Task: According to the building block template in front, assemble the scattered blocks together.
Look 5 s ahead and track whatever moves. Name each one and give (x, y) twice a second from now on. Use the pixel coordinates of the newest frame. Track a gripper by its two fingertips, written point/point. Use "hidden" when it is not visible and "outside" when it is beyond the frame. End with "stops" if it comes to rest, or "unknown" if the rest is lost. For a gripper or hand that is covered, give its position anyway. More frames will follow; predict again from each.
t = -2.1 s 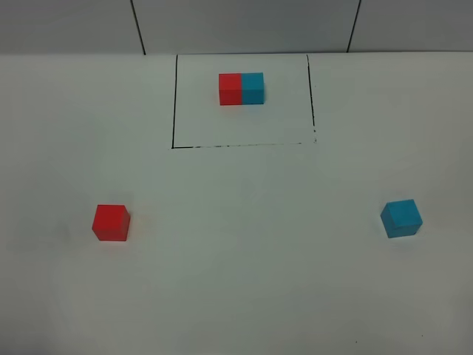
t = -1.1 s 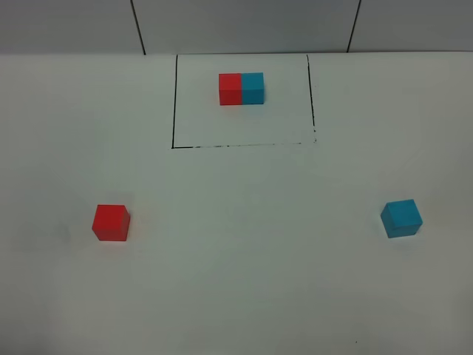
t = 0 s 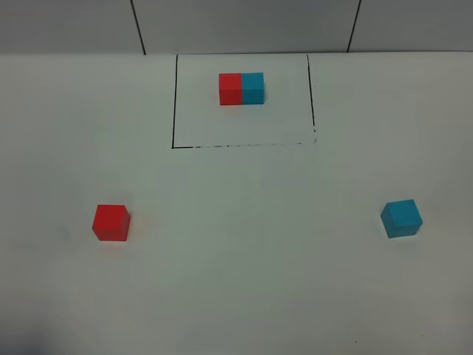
red cube: (111, 223) (111, 223) (111, 223) (111, 222) (111, 220) (136, 207) (202, 182) (242, 179) (252, 184) stops
left gripper: outside outside outside (75, 221)/(135, 223) (85, 223)/(129, 227) (120, 210)/(150, 219) (195, 181)/(211, 200) (241, 178)/(239, 204) (248, 182)/(244, 210) (249, 183)/(243, 210) (249, 170)/(242, 208)

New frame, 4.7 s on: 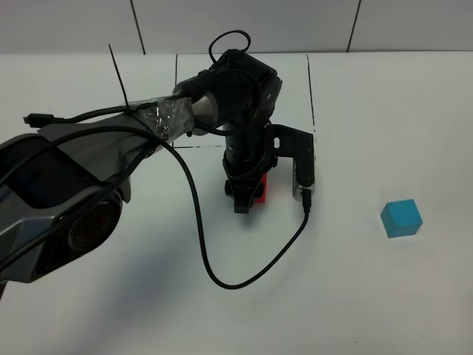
left gripper: (250, 177)/(241, 212) (249, 165)/(243, 204) (166, 119)/(177, 144) (68, 105)/(88, 119) (0, 122)/(18, 132) outside outside outside outside outside outside

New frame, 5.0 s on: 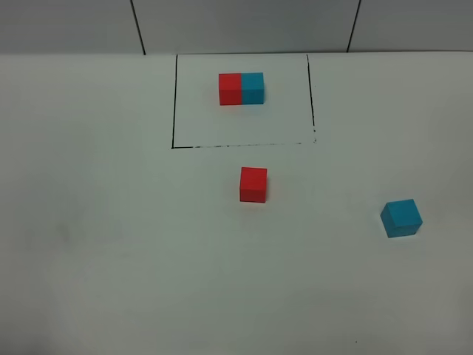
blue cube: (401, 218) (401, 218) (401, 218) (401, 218) (401, 218) (403, 218) (380, 204) (322, 180) (299, 180) (289, 185) (282, 185)
right gripper: outside (415, 256)/(472, 241) (384, 229)/(438, 214) (371, 224)/(426, 209) (373, 231)/(429, 216) (386, 229)/(424, 218) (366, 223)/(393, 204) (325, 207)/(326, 181) (305, 208)/(301, 180) (292, 212)/(290, 184) (287, 214)/(284, 184)

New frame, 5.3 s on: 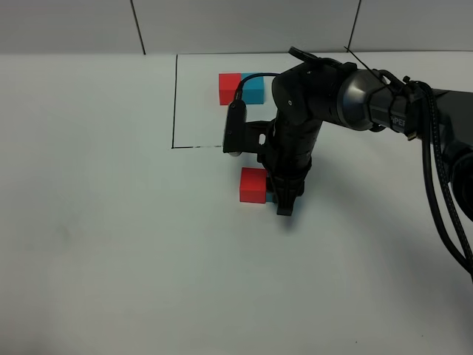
right gripper: (284, 214)/(281, 185) (286, 215)/(281, 185) (286, 215)/(281, 185) (298, 194)/(294, 158) (353, 146)/(356, 118) (408, 124)/(415, 100) outside outside outside outside outside

